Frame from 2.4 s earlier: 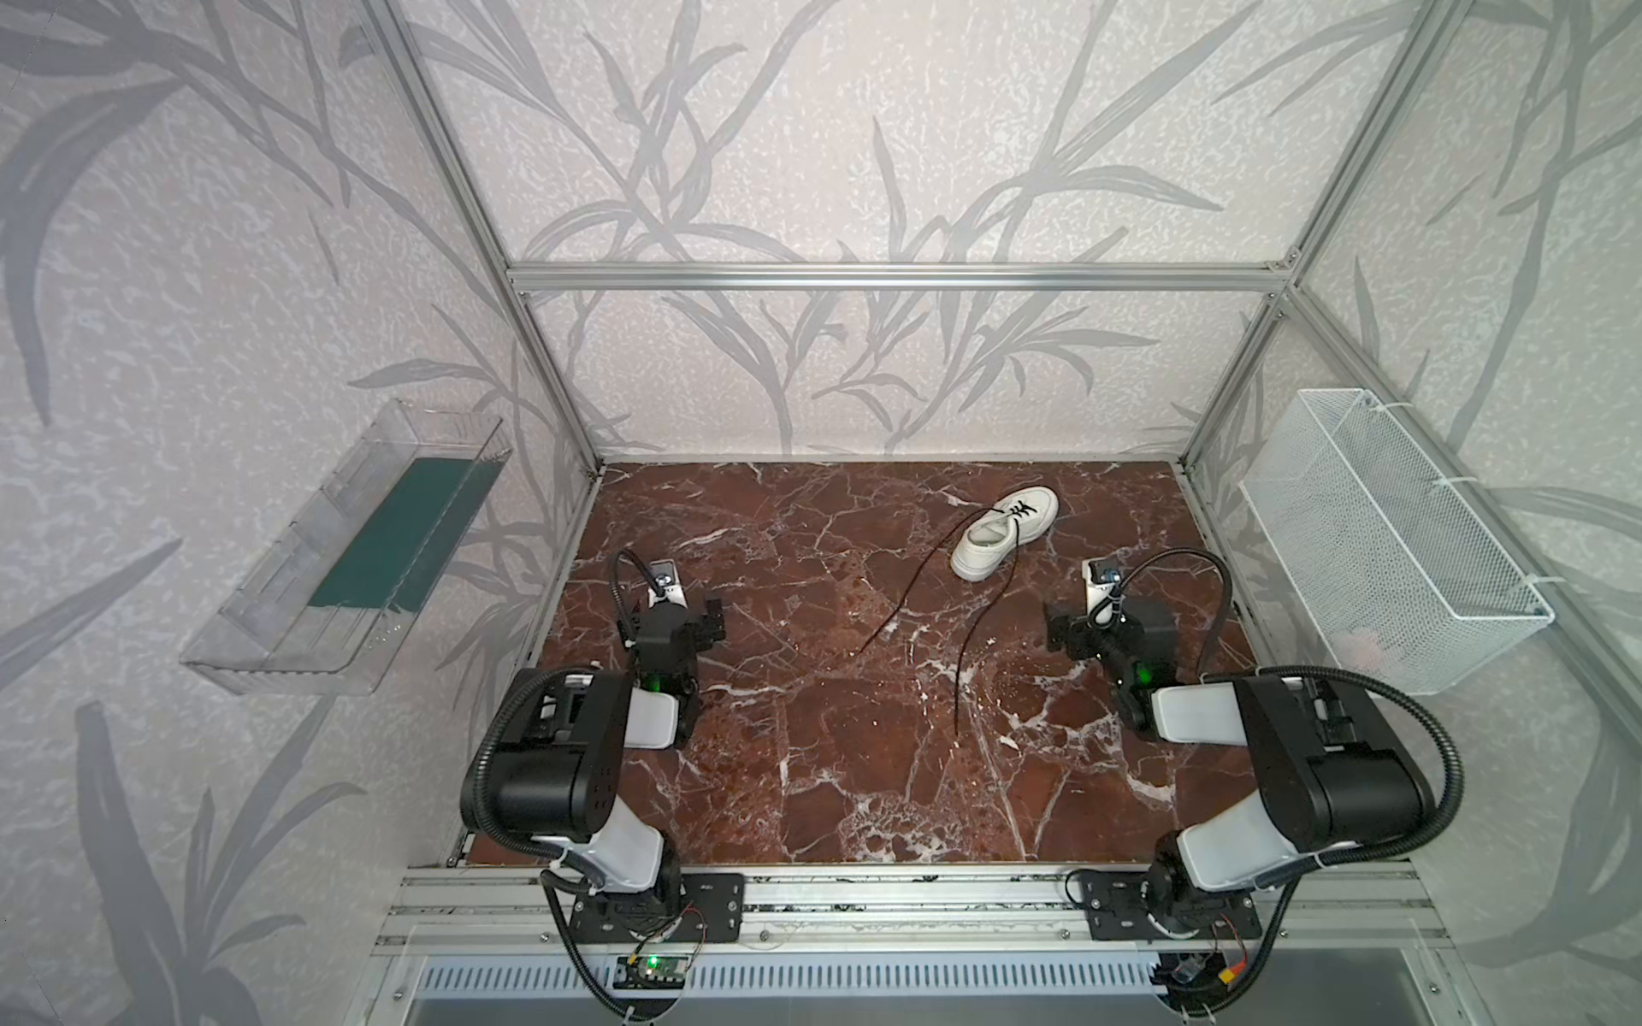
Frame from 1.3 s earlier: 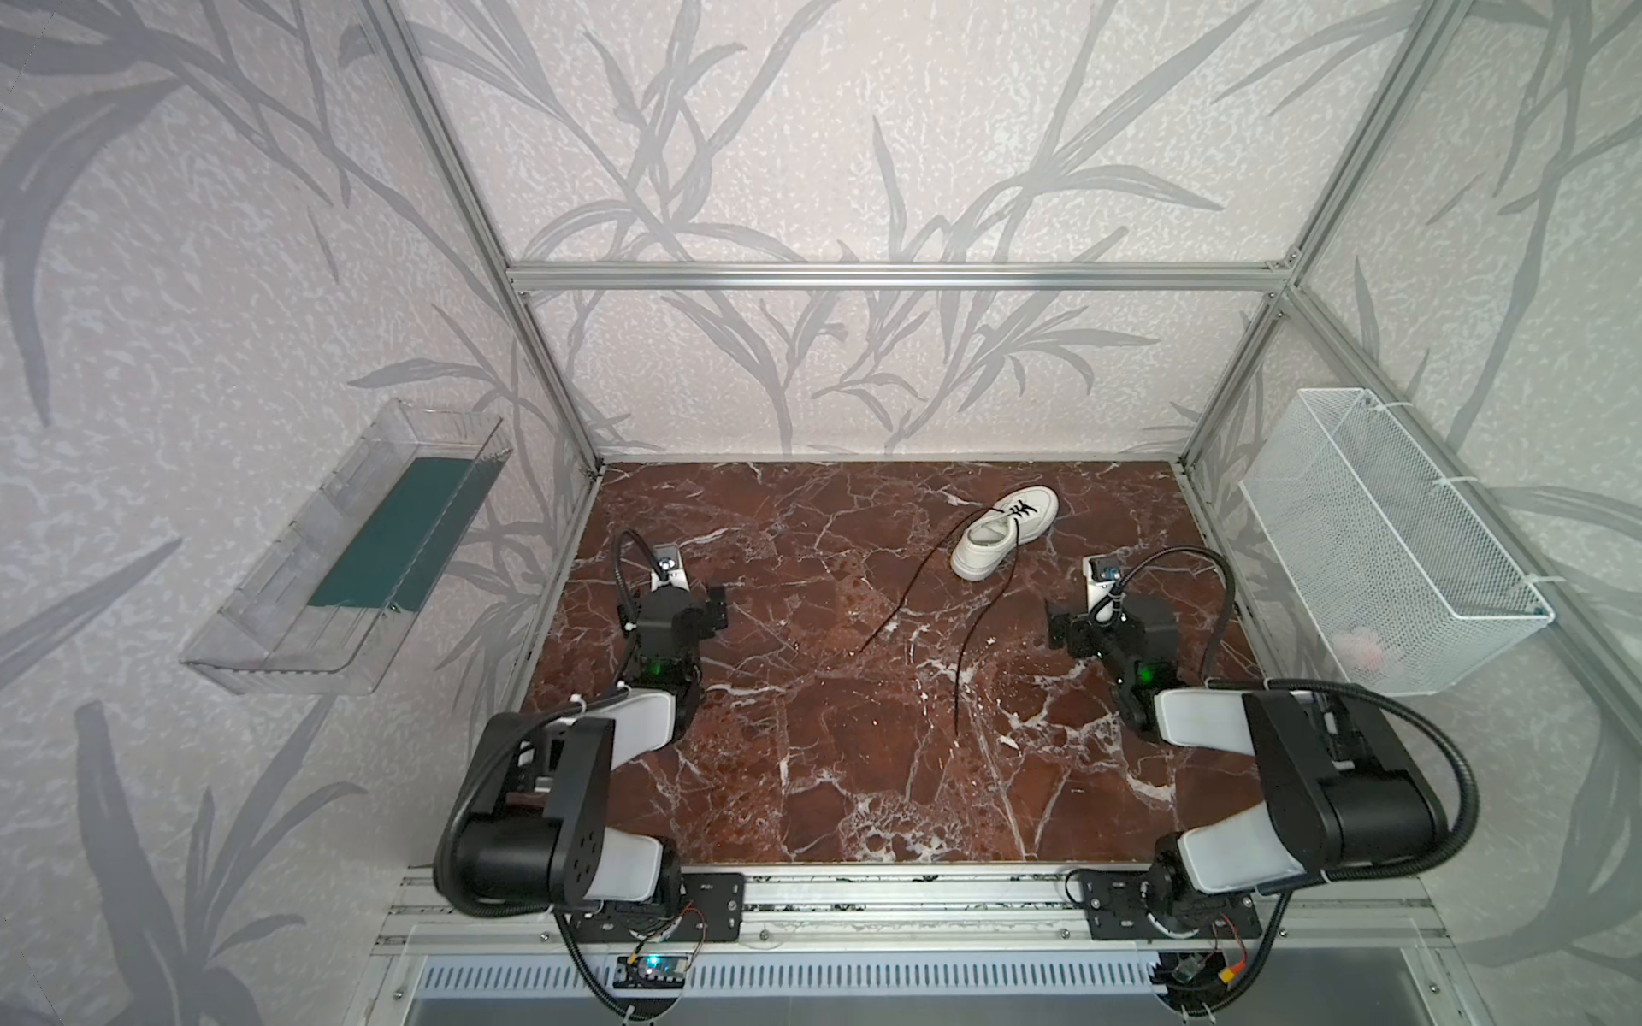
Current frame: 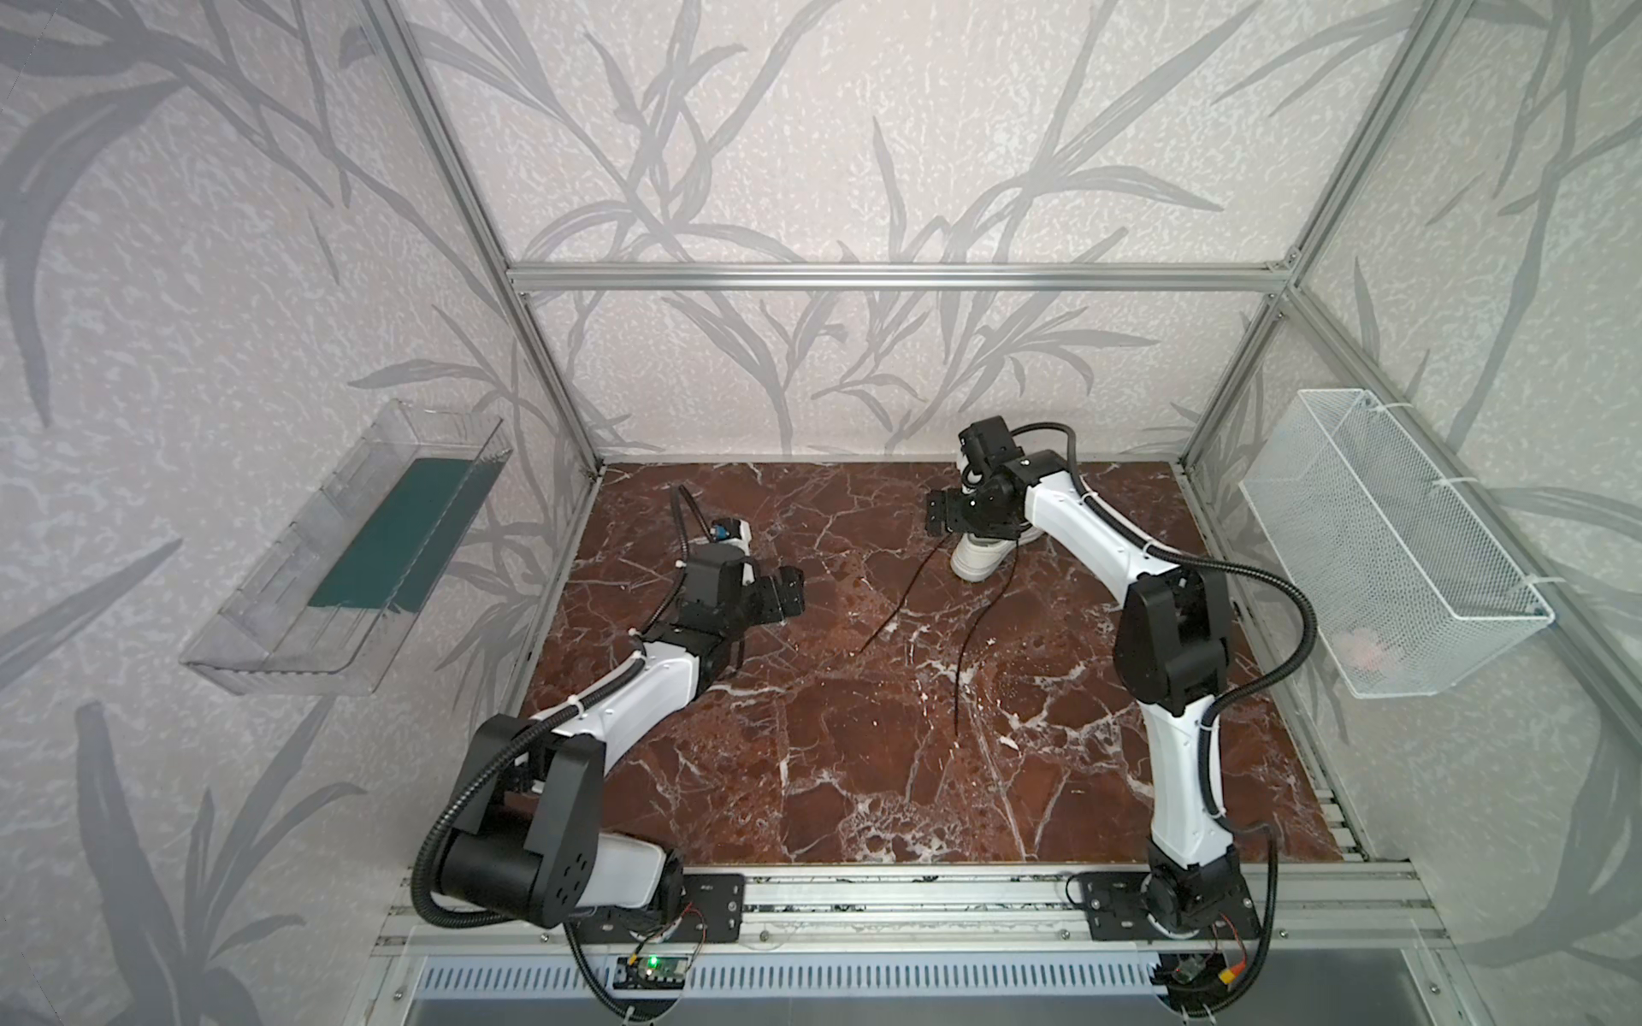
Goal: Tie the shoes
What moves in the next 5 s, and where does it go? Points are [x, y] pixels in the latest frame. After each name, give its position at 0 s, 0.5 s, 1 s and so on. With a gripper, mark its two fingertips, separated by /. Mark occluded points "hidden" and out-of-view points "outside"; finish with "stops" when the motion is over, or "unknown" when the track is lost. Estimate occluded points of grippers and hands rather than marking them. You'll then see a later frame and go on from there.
white sneaker: [1003, 531] [983, 536] [958, 597] [948, 626] [945, 633] [939, 634] [934, 634] stops
black shoelace: [960, 587] [952, 590] [926, 626] [911, 653] stops
left gripper: [783, 575]/[798, 608] [780, 582]/[793, 616] [770, 596]/[783, 632] [769, 606]/[784, 642] [777, 614]/[793, 649] [788, 619]/[802, 655] [799, 623]/[812, 659] [809, 618]/[821, 654] stops
right gripper: [936, 531]/[936, 500] [908, 541]/[911, 510] [900, 622]/[901, 587] [907, 638]/[911, 602] [918, 623]/[927, 589] [923, 616]/[937, 582] [925, 612]/[943, 579] [916, 608]/[938, 575] [914, 610]/[935, 580] [922, 629]/[946, 598] [950, 637]/[972, 605]

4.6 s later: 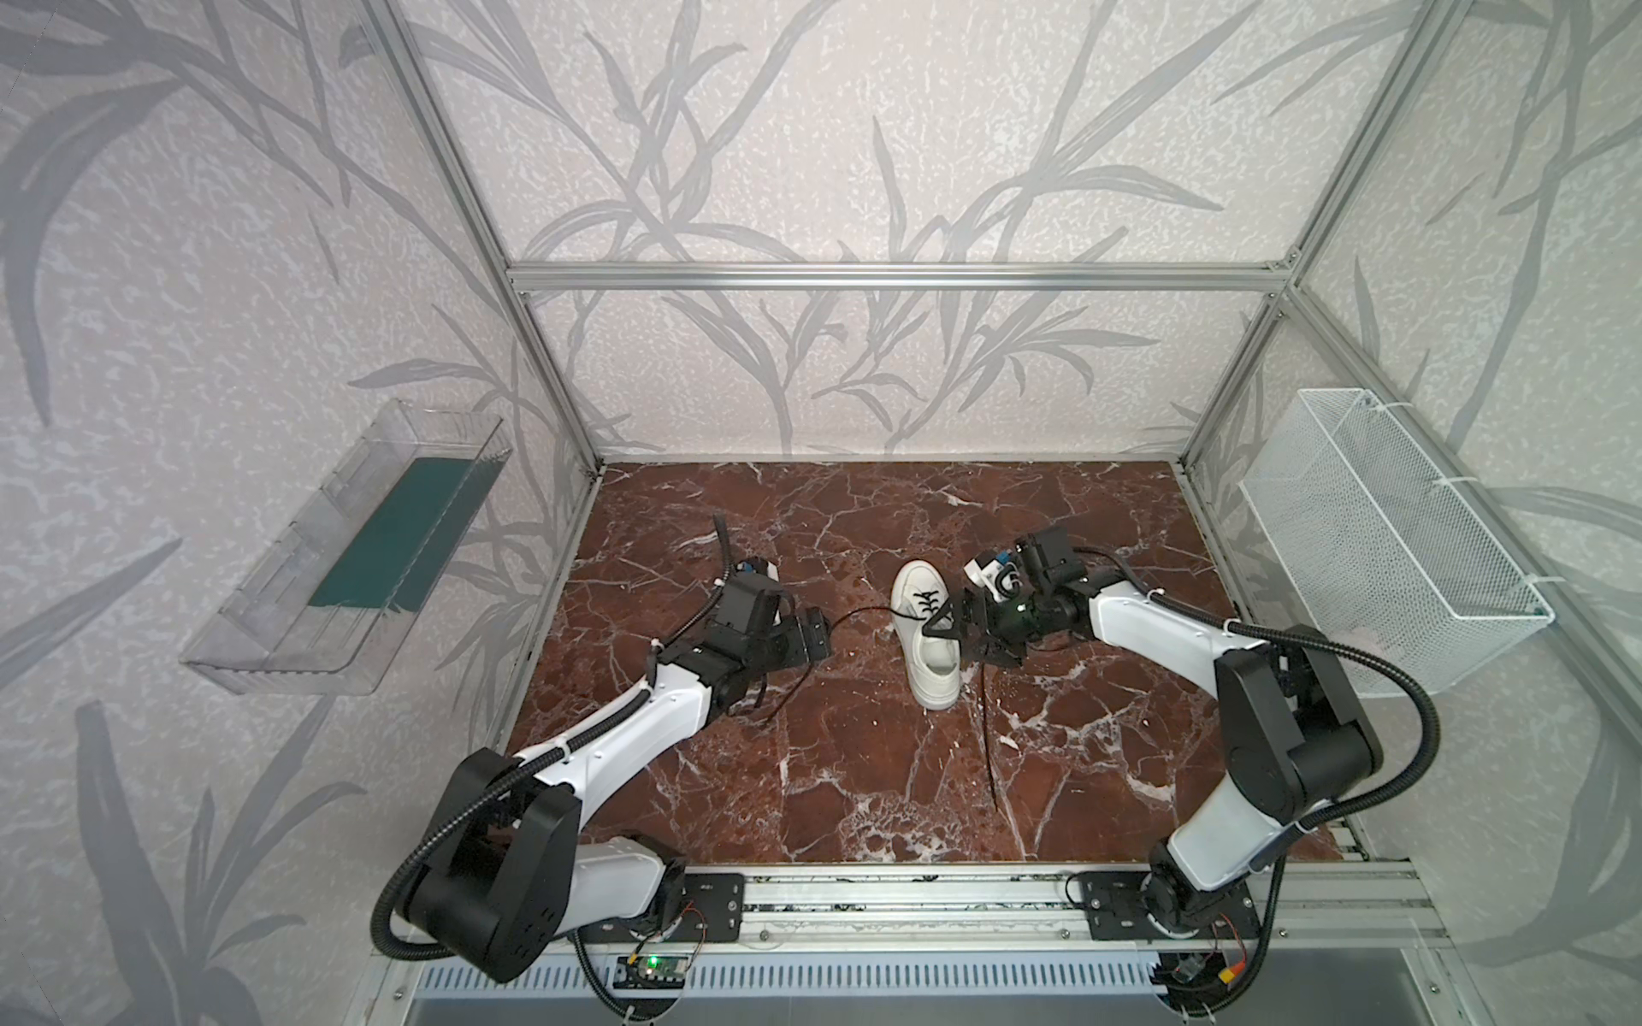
black shoelace: [903, 659] [903, 659] [903, 660] [903, 663] [903, 664] [903, 664] [903, 664] [903, 664] [911, 654] [921, 639] [930, 617]
right gripper: [924, 634]/[949, 603] [960, 639]/[980, 605] [956, 659]/[977, 629] [976, 670]/[987, 640] [992, 709]/[994, 677] [993, 752]/[996, 726] [983, 754]/[998, 742] [983, 754]/[994, 750] [1012, 712]/[1017, 705] [1049, 652]/[1049, 641] [1084, 576]/[1086, 565]

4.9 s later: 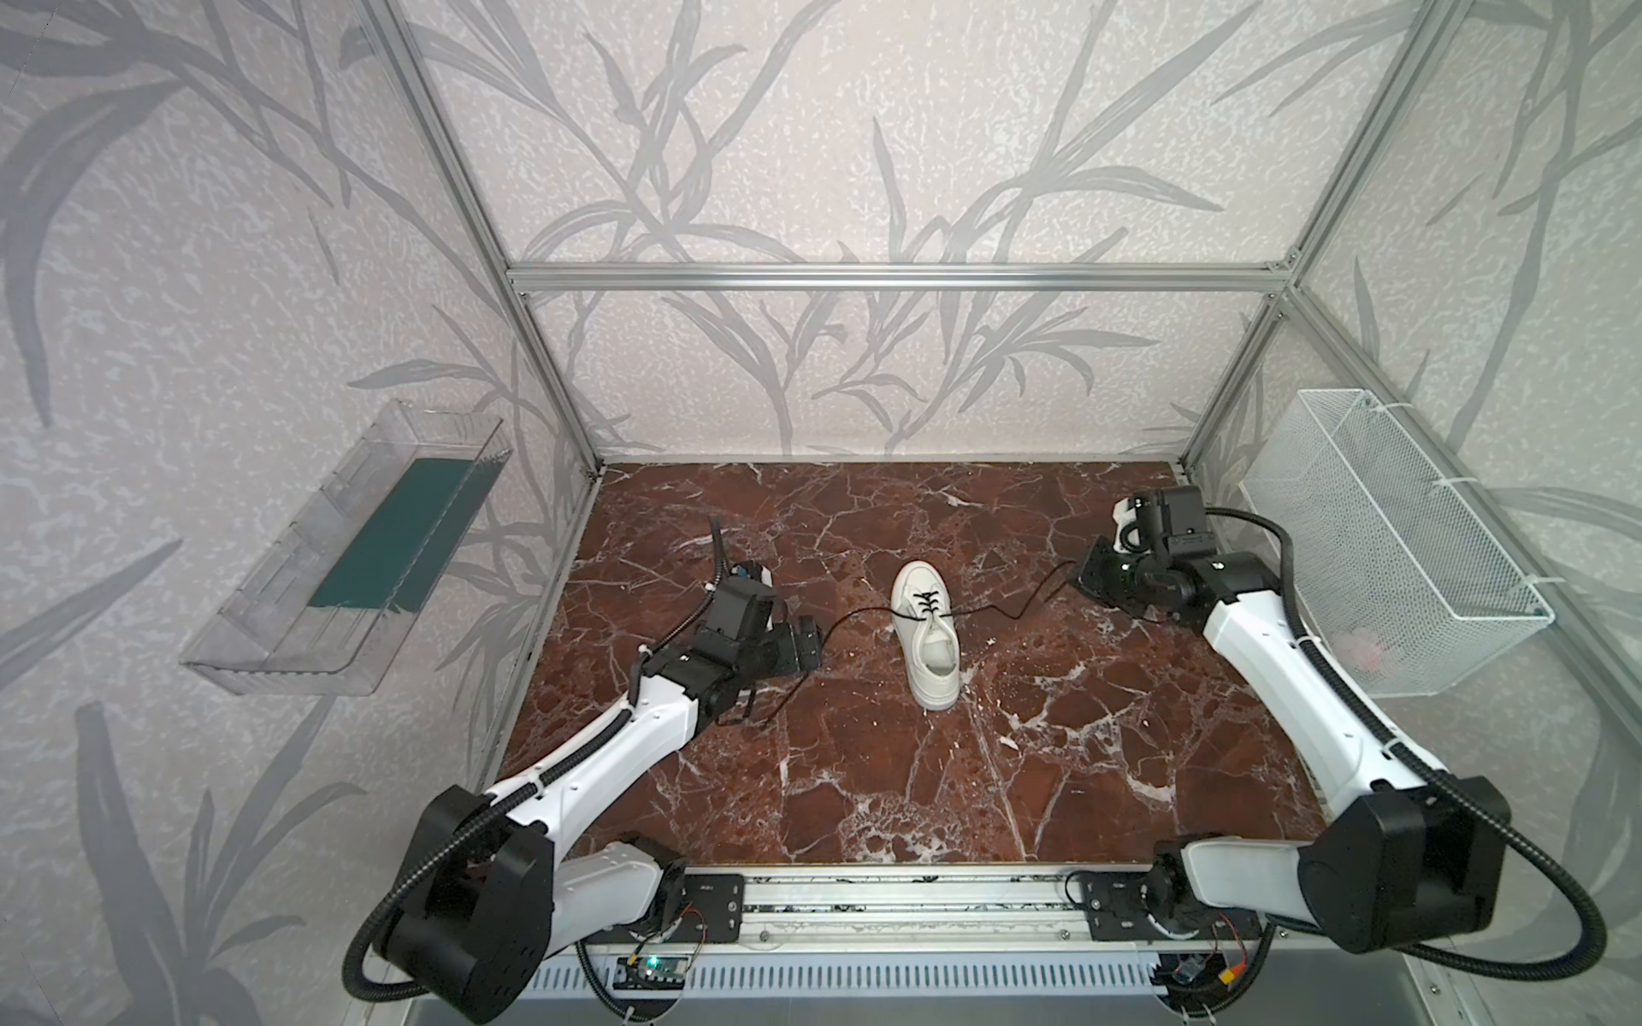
black shoelace: [929, 618] [934, 613] [906, 605] [867, 608] [847, 618] [847, 625] [847, 626] [847, 626] [848, 625] [851, 624] [856, 606]
left gripper: [808, 626]/[818, 662] [803, 628]/[813, 664] [798, 634]/[806, 669] [793, 639]/[800, 677] [785, 657]/[790, 695] [781, 667]/[786, 706] [789, 659]/[791, 696] [797, 662]/[805, 688] [802, 667]/[813, 682] [805, 667]/[813, 673] [830, 609]/[838, 610]
right gripper: [1077, 580]/[1080, 569] [1108, 559]/[1111, 549] [985, 536]/[988, 528] [852, 559]/[854, 551] [806, 575]/[806, 564] [808, 575]/[799, 560] [886, 548]/[872, 528] [951, 551]/[936, 529] [985, 573]/[969, 551] [1018, 587]/[1003, 564] [1042, 596]/[1027, 572]

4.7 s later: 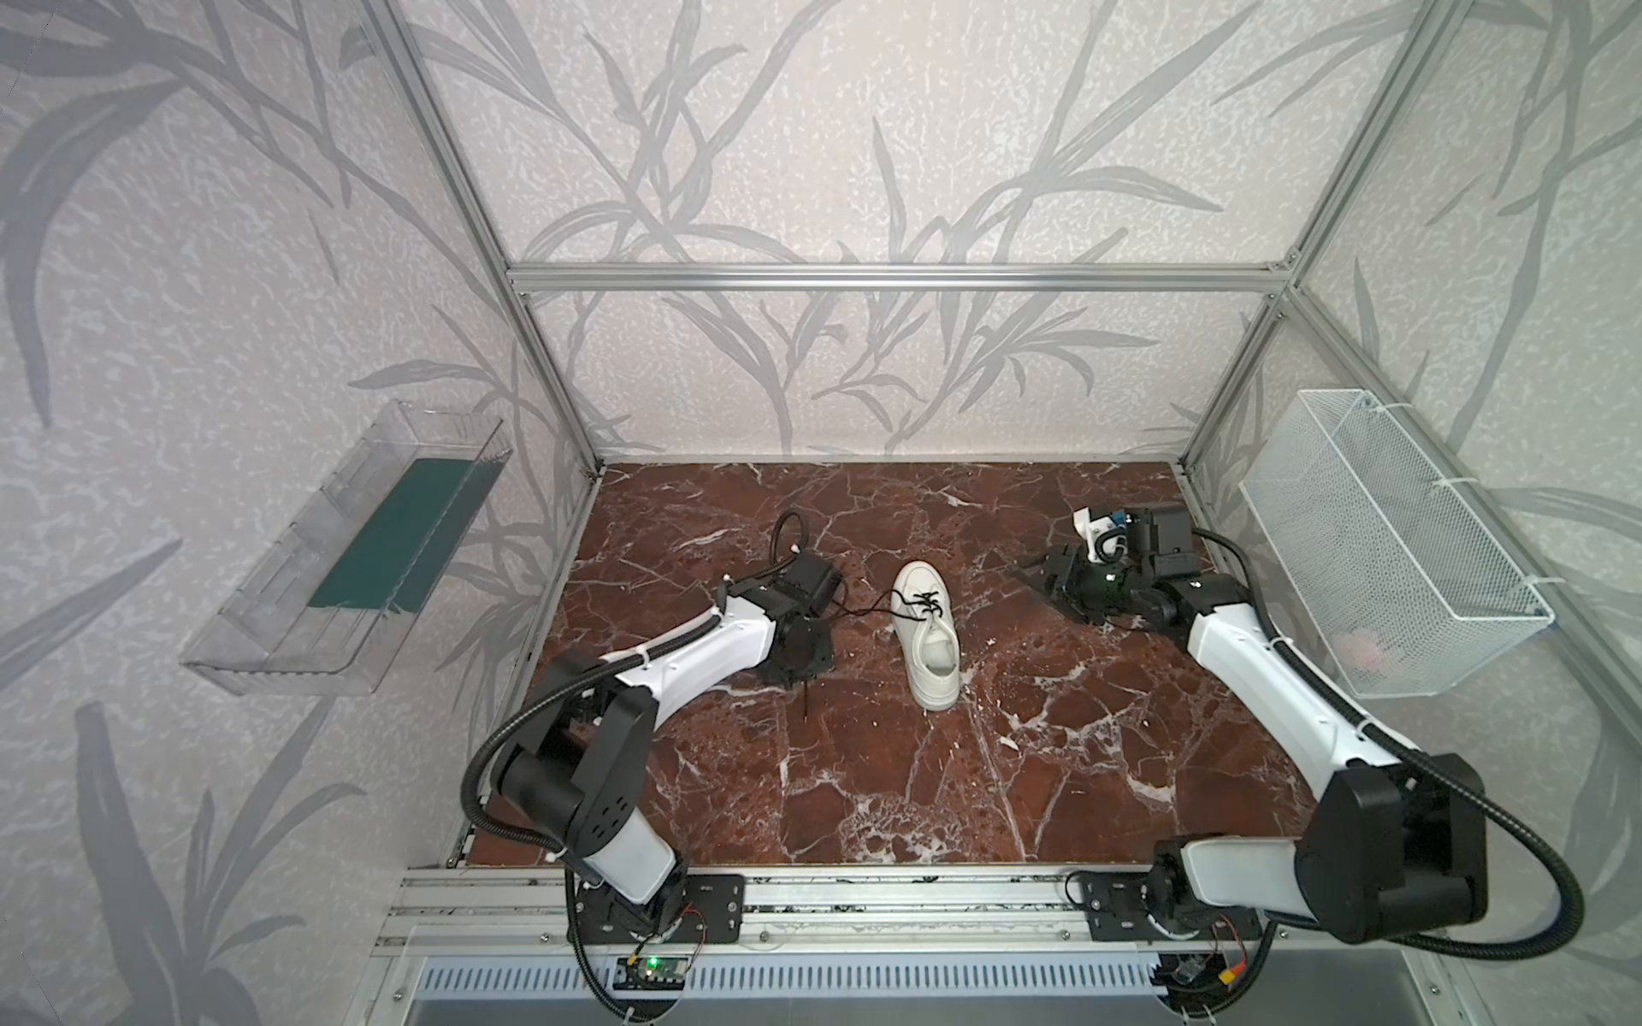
black shoelace: [852, 623] [859, 595] [900, 582] [913, 604] stops
left gripper: [806, 667]/[813, 669] [847, 569]/[854, 569] [988, 564]/[995, 564] [1011, 609]/[1019, 609] [1003, 616]/[1031, 613] [919, 557]/[949, 551] [857, 595]/[885, 590] [855, 603]/[874, 600] [863, 610]/[873, 607] [887, 612]/[894, 613] [910, 608]/[915, 614]
right gripper: [1031, 593]/[1016, 569] [1049, 598]/[1034, 575] [1080, 600]/[1065, 577] [1112, 619]/[1097, 596] [1116, 636]/[1098, 616] [1065, 652]/[1049, 636] [1024, 654]/[1008, 644] [1016, 652]/[1005, 644] [1011, 643]/[1004, 636] [995, 617]/[991, 609] [966, 594]/[964, 586]

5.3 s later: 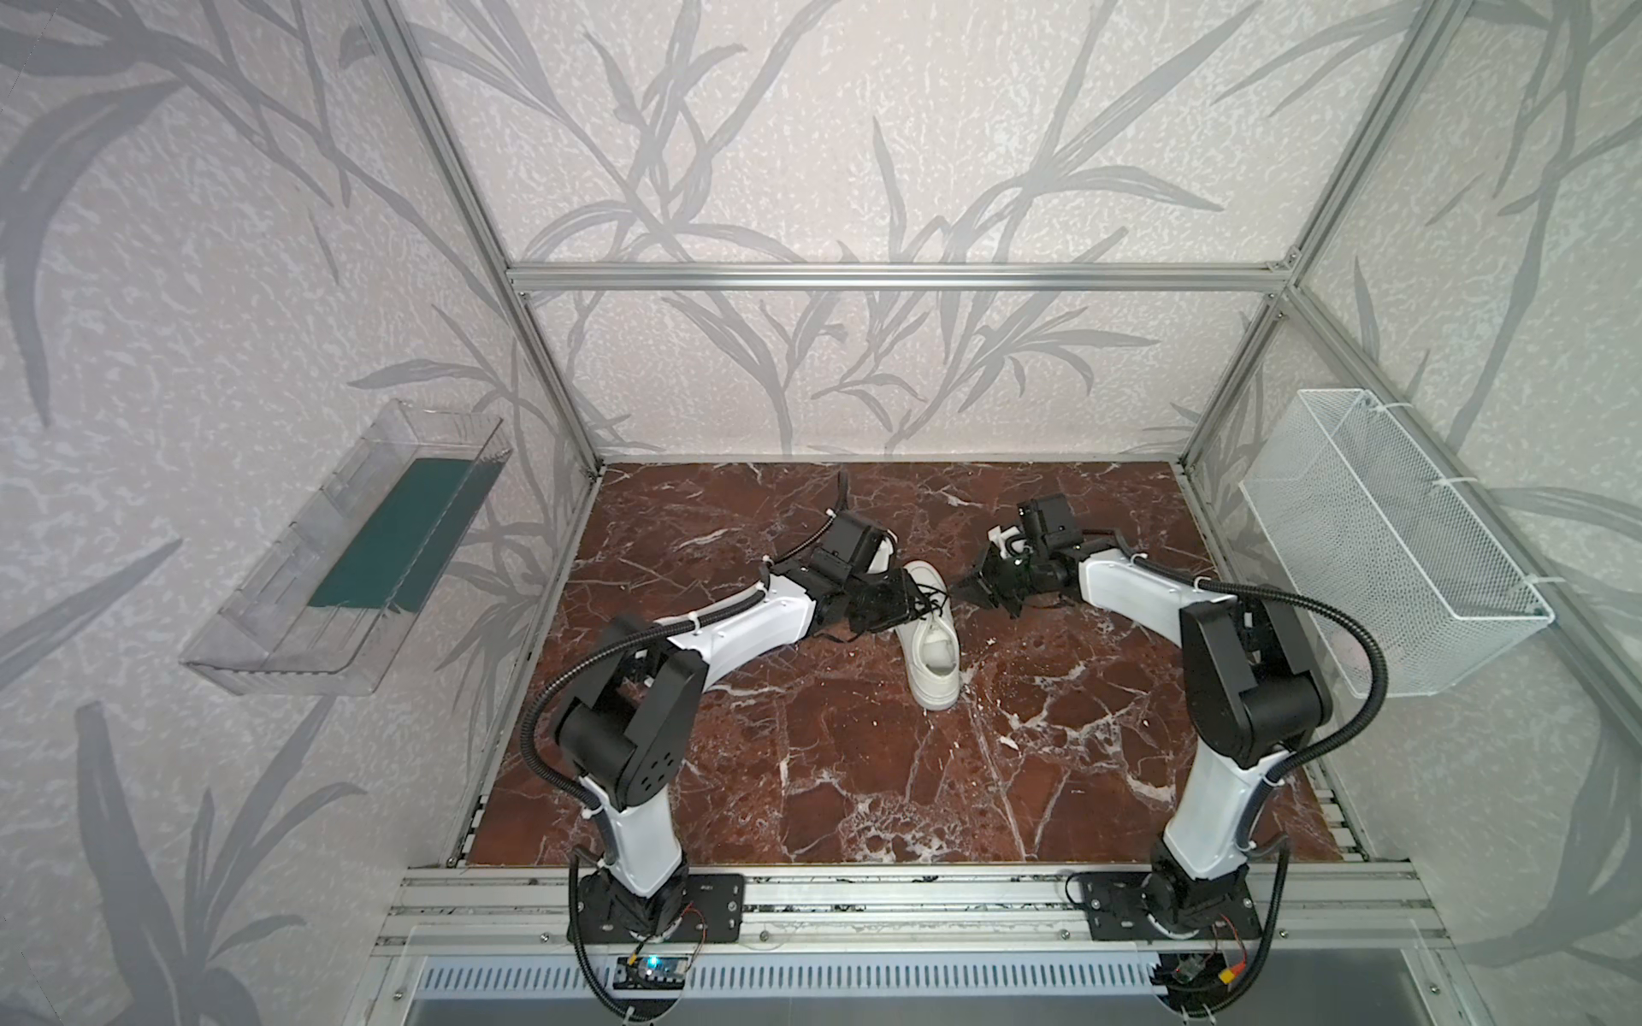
left gripper: [916, 605]/[921, 610] [920, 603]/[925, 610] [923, 603]/[929, 610] [926, 603]/[931, 610] [926, 603]/[931, 610] [926, 605]/[931, 613] [926, 607]/[931, 615] [926, 608]/[931, 616] [924, 608]/[929, 616] [927, 573]/[930, 580] [939, 540]/[942, 547]

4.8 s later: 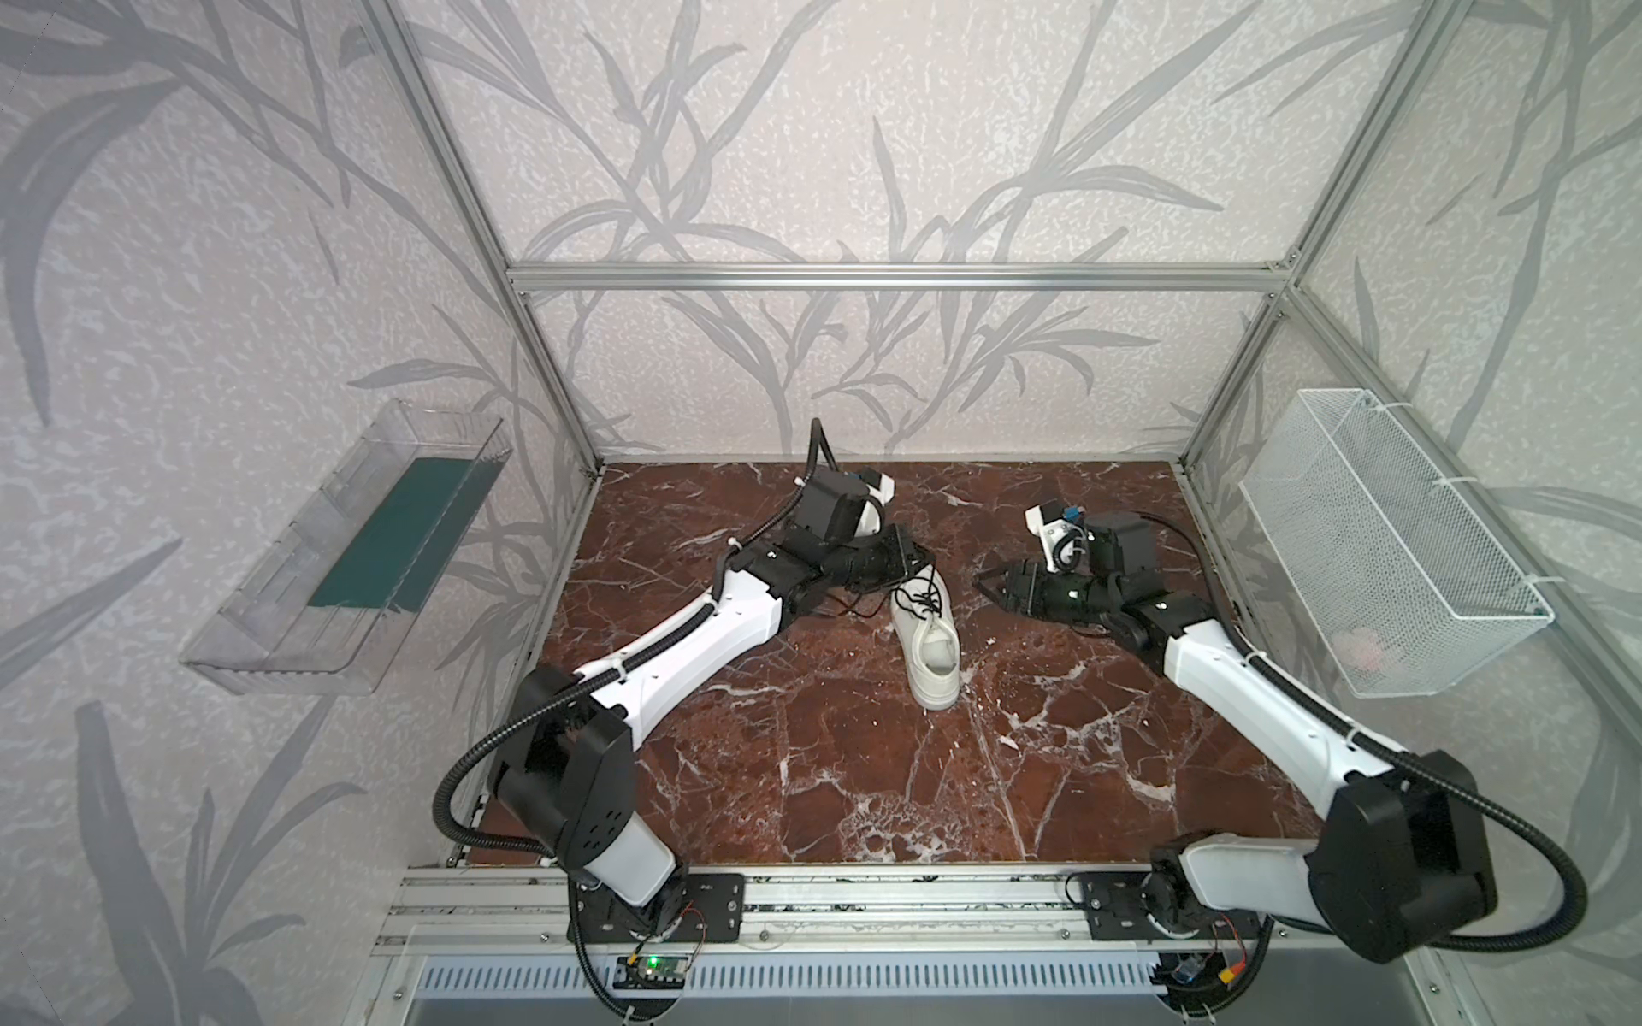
black shoelace: [898, 593] [909, 587] [913, 587] [913, 591] [915, 593] [920, 590] [921, 590] [921, 590] [936, 590] [954, 593] [951, 602]
left gripper: [929, 551]/[931, 559] [953, 526]/[955, 534] [958, 530]/[959, 540] [925, 535]/[921, 549] [887, 579]/[878, 597] [890, 592]/[882, 606] [895, 597]/[890, 605] [888, 600]/[883, 608] [870, 595]/[865, 603] stops
right gripper: [983, 598]/[975, 577] [970, 607]/[961, 587] [972, 599]/[968, 581] [964, 577]/[962, 567] [968, 570]/[966, 562] [980, 567]/[978, 560] [978, 569]/[975, 562] [980, 569]/[977, 562] [1016, 567]/[1013, 559] [1083, 590]/[1083, 582] [1096, 606]/[1096, 599]

